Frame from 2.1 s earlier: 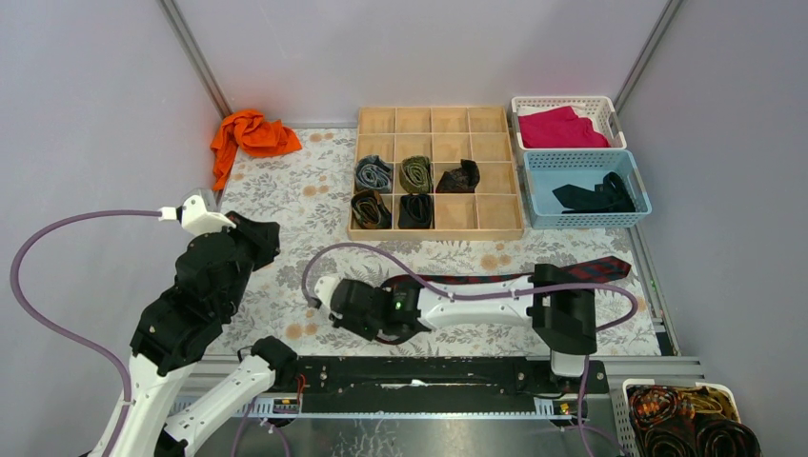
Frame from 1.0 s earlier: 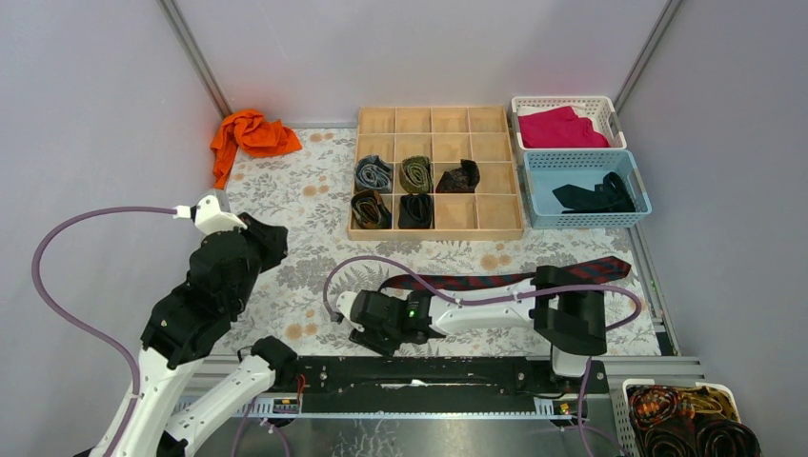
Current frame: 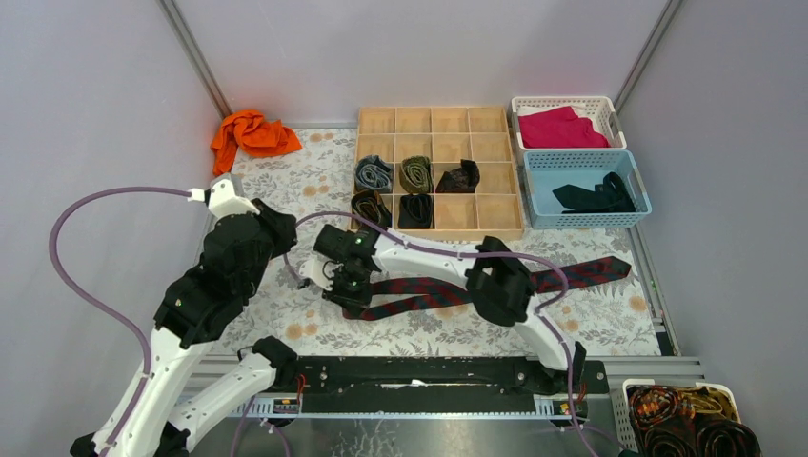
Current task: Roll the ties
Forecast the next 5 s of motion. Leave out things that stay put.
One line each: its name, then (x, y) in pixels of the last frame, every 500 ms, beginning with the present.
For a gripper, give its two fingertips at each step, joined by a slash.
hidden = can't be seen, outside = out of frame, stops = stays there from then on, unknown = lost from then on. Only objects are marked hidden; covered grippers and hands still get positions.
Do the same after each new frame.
red and navy patterned tie: (481, 289) (485, 286) (489, 283) (487, 279) (487, 280) (487, 279) (487, 279) (496, 285) stops
robot's left gripper: (288, 217)/(291, 215) (288, 212)/(292, 211) (285, 212)/(290, 210) (285, 211)/(292, 208) (347, 225)/(347, 225) (367, 244)/(367, 244) (372, 247)/(372, 247) (393, 281)/(393, 281) (397, 300)/(397, 300) (387, 289)/(387, 289) (389, 292)/(389, 292)
robot's right gripper: (356, 316)/(356, 316) (368, 283)/(368, 283) (379, 286)/(380, 281) (374, 280)/(381, 259) (420, 259)/(420, 259) (444, 296)/(444, 296) (445, 294)/(445, 294) (448, 299)/(448, 299) (449, 305)/(449, 305) (447, 319)/(447, 319) (434, 303)/(434, 303)

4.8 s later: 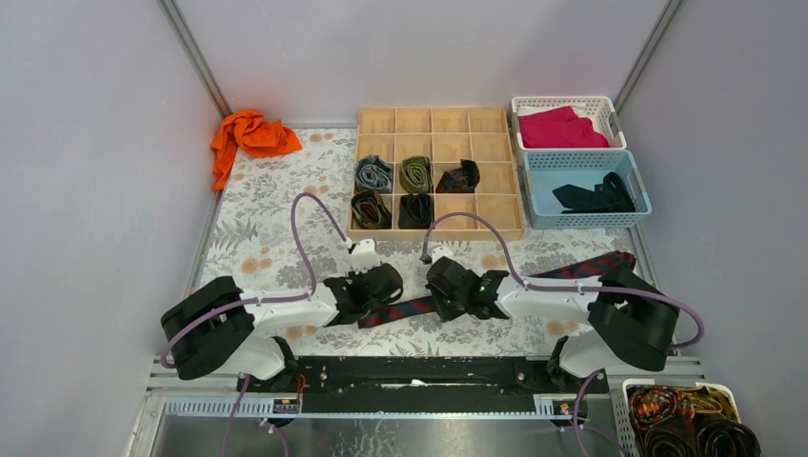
robot's left gripper: (386, 292)/(386, 292) (390, 292)/(390, 292) (342, 228)/(342, 228) (271, 235)/(271, 235) (255, 246)/(255, 246) (250, 252)/(250, 252) (250, 252)/(250, 252) (263, 252)/(263, 252) (294, 248)/(294, 248) (339, 239)/(339, 239) (365, 251)/(365, 251)
robot's right gripper: (439, 311)/(439, 311) (433, 299)/(433, 299) (419, 297)/(419, 297) (366, 319)/(378, 311) (352, 318)/(366, 308) (354, 308)/(369, 298) (353, 311)/(364, 303) (361, 304)/(363, 302) (358, 300)/(359, 300) (378, 300)/(379, 300) (390, 303)/(397, 300)

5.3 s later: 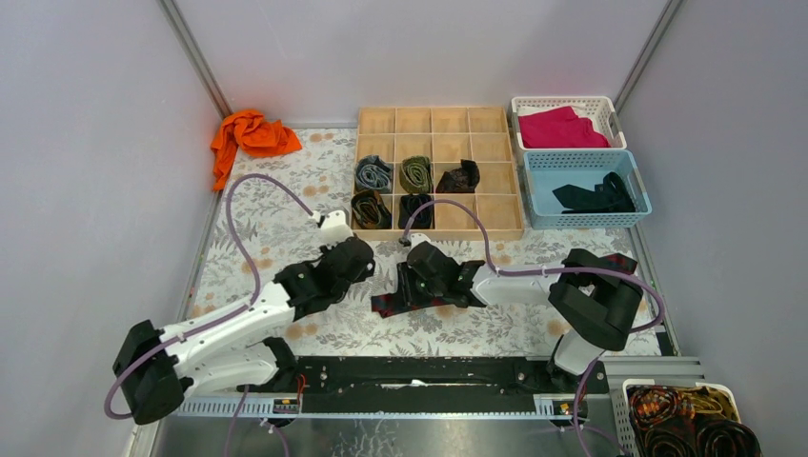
robot's left gripper: (365, 258)/(365, 258) (371, 270)/(371, 270) (327, 225)/(327, 225) (305, 235)/(305, 235) (296, 240)/(296, 240) (298, 242)/(298, 242) (319, 238)/(319, 238) (362, 235)/(362, 235) (383, 250)/(383, 250) (392, 255)/(392, 255) (391, 276)/(391, 276)
robot's right gripper: (396, 300)/(402, 298) (401, 299)/(408, 297) (353, 309)/(367, 300) (364, 311)/(374, 304) (356, 311)/(368, 304) (361, 304)/(362, 303) (373, 288)/(373, 288) (394, 292)/(394, 292) (402, 289)/(402, 289) stops

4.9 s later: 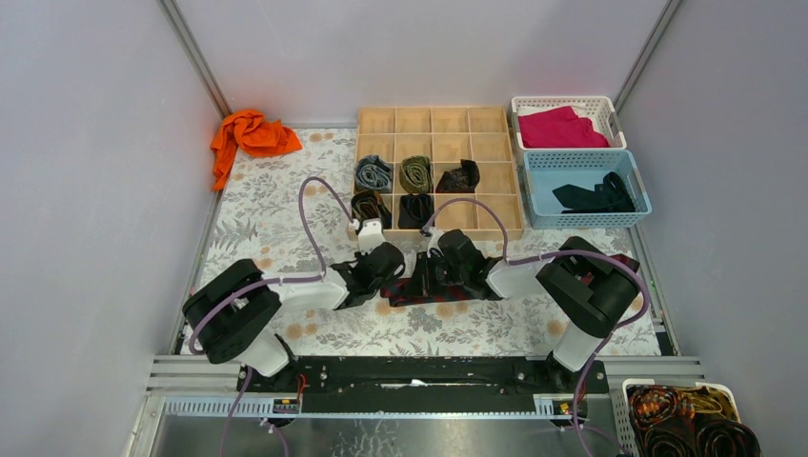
robot's left gripper: (390, 270)/(390, 270) (395, 297)/(395, 297) (381, 290)/(381, 290) (343, 269)/(343, 269) (339, 265)/(339, 265) (336, 265)/(336, 265) (340, 260)/(340, 260) (392, 248)/(392, 248) (415, 259)/(415, 259) (420, 254)/(420, 254) (419, 254)/(419, 254)
robot's right gripper: (404, 292)/(404, 292) (403, 299)/(403, 299) (399, 308)/(408, 306) (414, 311)/(420, 310) (417, 314)/(419, 314) (410, 293)/(413, 293) (423, 293)/(426, 293) (448, 307)/(448, 307) (440, 299)/(440, 299) (434, 288)/(434, 288) (428, 277)/(428, 277)

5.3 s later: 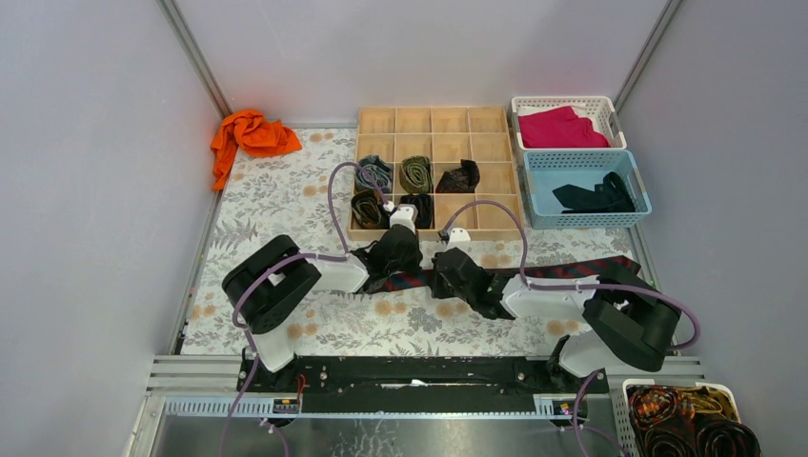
robot's left gripper: (419, 253)/(419, 253) (408, 259)/(408, 259) (408, 260)/(408, 260) (407, 255)/(407, 255) (355, 200)/(355, 200) (301, 234)/(301, 234) (300, 240)/(300, 240) (306, 248)/(306, 248) (328, 249)/(328, 249) (348, 247)/(348, 247) (357, 241)/(357, 241)
robot's right gripper: (428, 281)/(428, 281) (412, 295)/(412, 295) (406, 285)/(406, 285) (408, 285)/(408, 285) (391, 291)/(405, 285) (355, 284)/(373, 276) (364, 282)/(370, 279) (361, 284)/(363, 283) (368, 273)/(370, 272) (367, 270)/(368, 269) (364, 277)/(373, 271)

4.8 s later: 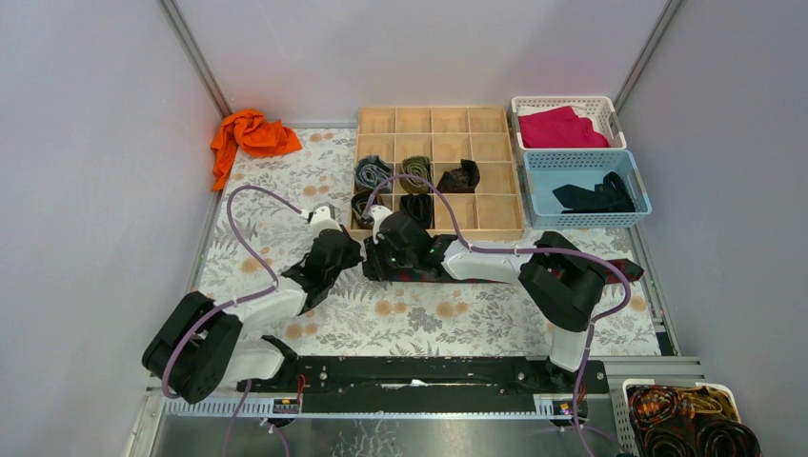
red and navy patterned tie: (506, 273) (497, 273) (497, 271) (502, 275) (526, 279) stops
robot's left gripper: (358, 241)/(358, 241) (356, 240)/(356, 240) (373, 238)/(373, 238) (409, 266)/(409, 266) (432, 280)/(432, 280) (433, 298)/(433, 298) (445, 285)/(445, 285) (454, 286)/(454, 286) (459, 293)/(459, 293) (460, 295)/(460, 295) (441, 293)/(441, 293)
robot's right gripper: (365, 273)/(367, 272) (390, 286)/(398, 281) (438, 278)/(439, 278) (450, 284)/(452, 284) (473, 295)/(474, 295) (473, 310)/(473, 310) (477, 336)/(477, 336) (469, 330)/(469, 330) (464, 315)/(464, 315) (467, 307)/(467, 307) (458, 302)/(463, 301)

